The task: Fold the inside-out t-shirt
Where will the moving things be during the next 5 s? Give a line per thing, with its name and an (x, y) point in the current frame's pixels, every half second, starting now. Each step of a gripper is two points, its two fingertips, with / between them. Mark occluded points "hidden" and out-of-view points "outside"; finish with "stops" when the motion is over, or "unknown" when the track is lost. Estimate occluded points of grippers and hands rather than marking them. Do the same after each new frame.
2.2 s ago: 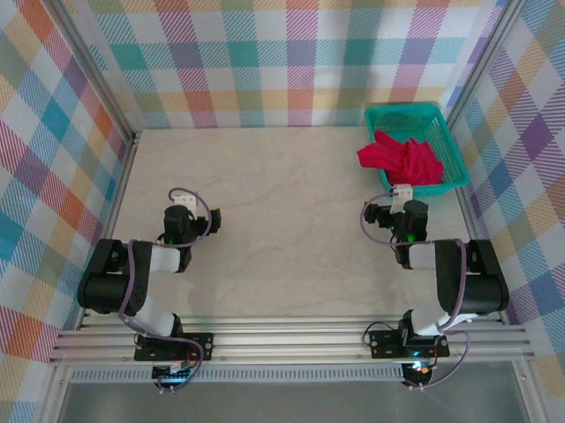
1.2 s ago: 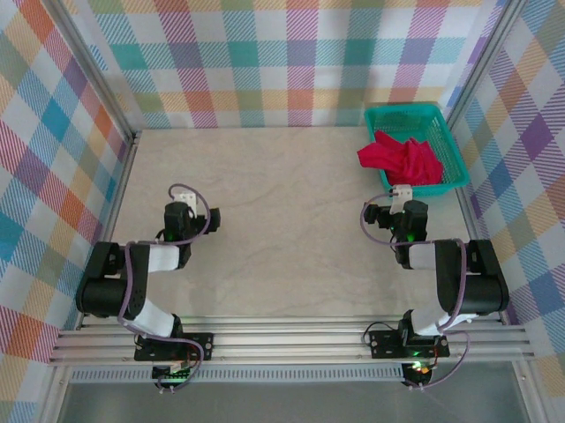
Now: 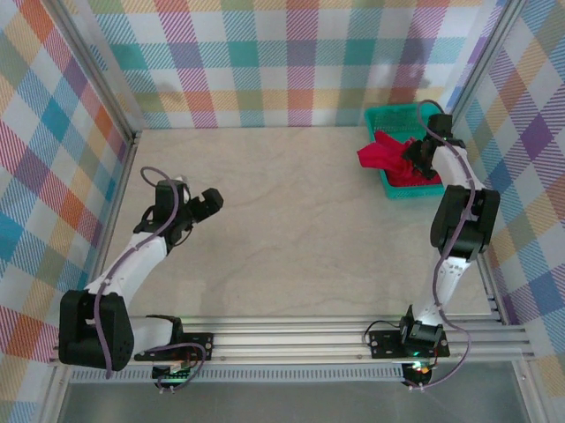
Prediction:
red t-shirt: (403, 160) (391, 141) (379, 123) (349, 148) (315, 185) (281, 222) (275, 229) (265, 202) (245, 158) (255, 189) (265, 220)
robot's left gripper: (193, 211)/(217, 198) (203, 211)/(224, 198) (195, 191)/(217, 179) (184, 188)/(208, 174) (191, 205)/(213, 193) (212, 228)/(226, 217) (228, 233)/(238, 224) (217, 185)/(217, 185) (124, 102)/(125, 102) (139, 126)/(139, 126) (184, 183)/(199, 174)
robot's right gripper: (409, 157)/(423, 170) (416, 156)/(416, 156) (385, 63)/(385, 63) (300, 103)/(300, 103) (310, 204)/(328, 204) (283, 214)/(299, 216) (271, 225)/(281, 227) (289, 191)/(289, 191) (333, 122)/(333, 122) (344, 113)/(344, 113) (321, 143)/(339, 149)

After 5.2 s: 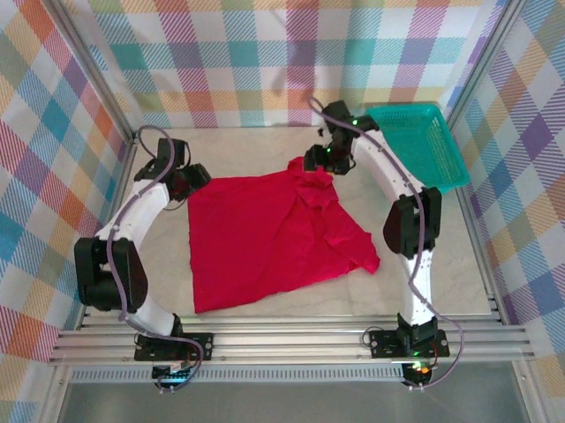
red t-shirt: (269, 233) (269, 233) (269, 233) (271, 215) (267, 219) (267, 219) (268, 231) (268, 236) stops
robot's left gripper: (189, 189)/(204, 179) (215, 216)/(230, 207) (207, 223)/(221, 213) (192, 231)/(205, 222) (205, 182)/(223, 172) (238, 194)/(253, 187) (225, 237)/(239, 228) (217, 162)/(234, 153) (236, 165)/(249, 158) (236, 158)/(250, 149) (235, 158)/(248, 150)
robot's right gripper: (311, 169)/(329, 171) (306, 190)/(324, 190) (319, 183)/(320, 183) (339, 130)/(343, 131) (310, 155)/(330, 158) (308, 222)/(326, 227) (306, 184)/(324, 188) (315, 164)/(336, 167) (299, 162)/(317, 168) (290, 171)/(305, 178) (288, 167)/(302, 174)

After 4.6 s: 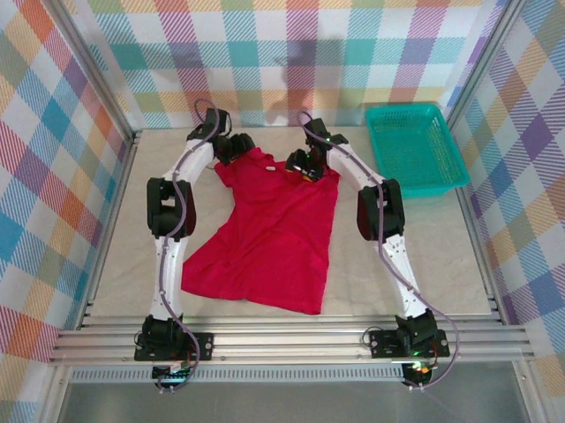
red t-shirt: (268, 236) (268, 236) (268, 234) (266, 230) (263, 226) (263, 226) (263, 226) (256, 196) (248, 166) (237, 167) (172, 227)
robot's left gripper: (235, 157)/(249, 148) (236, 158)/(247, 151) (237, 154)/(238, 154) (213, 101)/(214, 101) (233, 201)/(236, 200) (229, 198)/(241, 192) (226, 204)/(241, 199) (232, 205)/(233, 205) (170, 92)/(171, 92) (103, 89)/(103, 89) (178, 89)/(178, 89)
robot's right gripper: (290, 170)/(304, 176) (288, 168)/(301, 174) (295, 161)/(295, 161) (307, 107)/(308, 107) (316, 188)/(316, 188) (317, 208)/(317, 208) (317, 206)/(317, 206) (317, 203)/(317, 203) (317, 98)/(318, 98) (362, 71)/(362, 71) (312, 89)/(312, 89)

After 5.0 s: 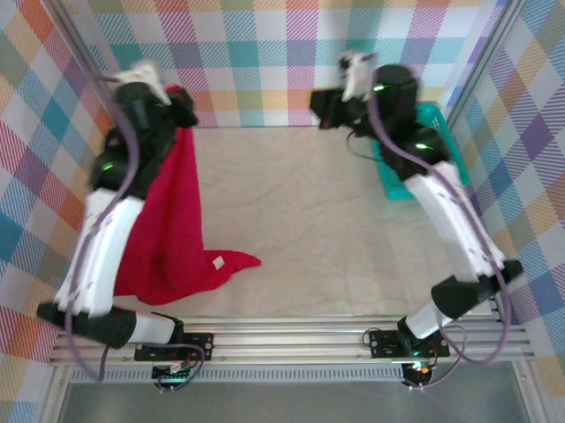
red t-shirt: (172, 227) (192, 231) (190, 229) (188, 228) (218, 227) (239, 227) (249, 227) (249, 227) (248, 226) (242, 211) (229, 174)
robot's left gripper: (181, 91)/(181, 91) (202, 133)/(202, 133) (186, 133)/(186, 133) (170, 134)/(170, 133) (170, 139)/(170, 138) (175, 156)/(175, 156) (172, 160)/(172, 160) (170, 165)/(170, 165) (171, 166)/(171, 166) (162, 163)/(162, 163) (130, 127)/(130, 127)
robot's right gripper: (310, 93)/(310, 93) (281, 205)/(289, 205) (230, 259)/(246, 251) (231, 266)/(233, 265) (279, 242)/(279, 242) (308, 216)/(322, 213) (228, 240)/(247, 233) (202, 244)/(220, 235) (215, 236)/(216, 235) (212, 208)/(212, 208) (287, 100)/(287, 100)

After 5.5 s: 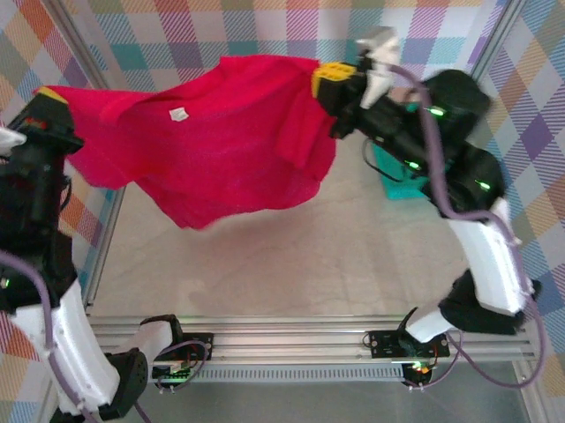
red t-shirt: (215, 137) (225, 176) (243, 214) (260, 211) (260, 199) (255, 166) (234, 133) (237, 174) (259, 225) stops
robot's left gripper: (49, 89)/(49, 88) (53, 75)/(53, 75) (169, 97)/(169, 97) (211, 151)/(211, 151) (208, 130)/(208, 130) (166, 79)/(166, 79) (63, 74)/(63, 73) (99, 67)/(99, 67) (198, 128)/(198, 128) (202, 134)/(218, 124) (195, 162)/(217, 149)
robot's right gripper: (317, 69)/(317, 68) (335, 56)/(335, 56) (319, 105)/(319, 105) (320, 145)/(320, 145) (320, 129)/(320, 129) (340, 79)/(340, 79) (372, 67)/(372, 67) (361, 68)/(361, 68) (323, 126)/(323, 126) (316, 129)/(336, 130) (303, 163)/(322, 161)

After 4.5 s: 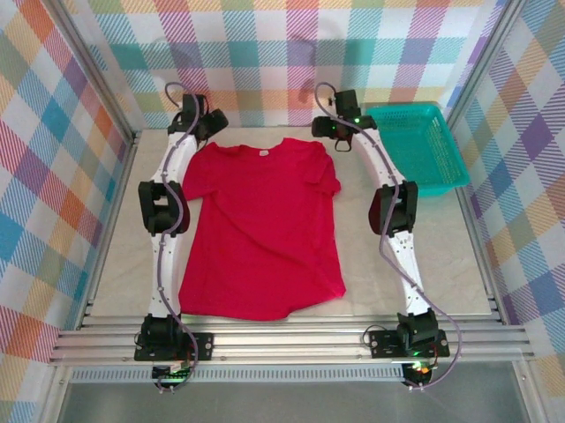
red t-shirt: (261, 226) (261, 226) (261, 226) (261, 226) (261, 226) (262, 226) (262, 226) (263, 223) (269, 201) (273, 189) (273, 189)
robot's left gripper: (201, 133)/(219, 121) (195, 165)/(217, 151) (206, 192)/(225, 178) (206, 193)/(225, 180) (205, 194)/(224, 181) (203, 199)/(223, 186) (202, 196)/(223, 183) (217, 226)/(236, 212) (225, 193)/(243, 180) (221, 188)/(241, 177) (214, 225)/(235, 214)
robot's right gripper: (317, 128)/(337, 129) (302, 165)/(320, 163) (305, 175)/(323, 173) (314, 177)/(317, 176) (330, 154)/(330, 154) (352, 138)/(352, 138) (333, 153)/(352, 154) (305, 223)/(323, 225) (314, 172)/(328, 176) (322, 185)/(335, 186) (303, 259)/(319, 256)

